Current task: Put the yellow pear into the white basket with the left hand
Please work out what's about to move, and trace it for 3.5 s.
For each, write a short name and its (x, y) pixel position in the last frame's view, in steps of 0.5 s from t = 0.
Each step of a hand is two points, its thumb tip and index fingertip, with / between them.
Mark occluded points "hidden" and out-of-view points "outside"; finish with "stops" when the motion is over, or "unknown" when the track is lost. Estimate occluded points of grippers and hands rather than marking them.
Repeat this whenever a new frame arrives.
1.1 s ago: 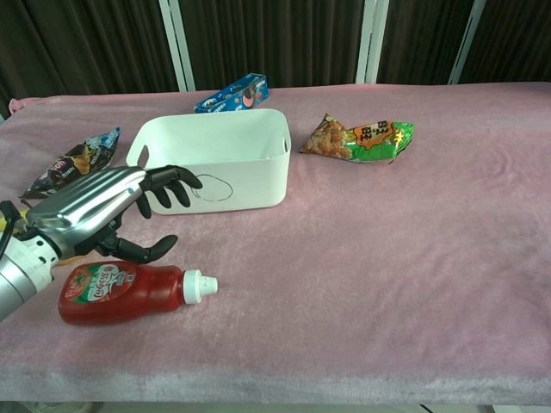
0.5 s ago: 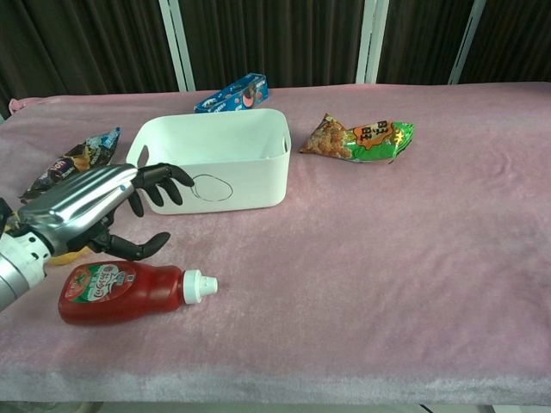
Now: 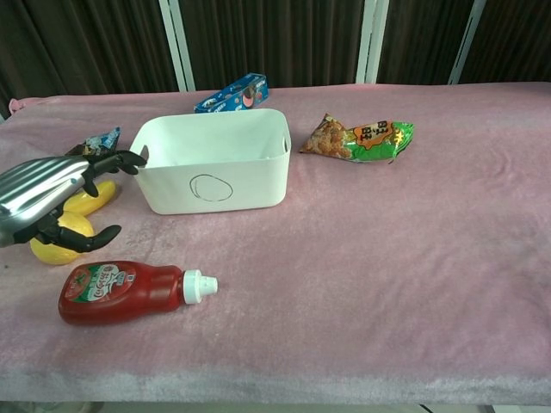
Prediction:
yellow pear: (60, 236) (60, 236) (59, 234) (66, 190) (78, 120) (166, 109) (192, 156) (195, 158)
five-fingered robot hand: (120, 227)/(146, 163) (76, 240)/(85, 173) (59, 247)/(68, 195) (65, 206)/(79, 162) (77, 138)/(89, 90) (158, 115)/(169, 65) (158, 125)/(168, 48) outside

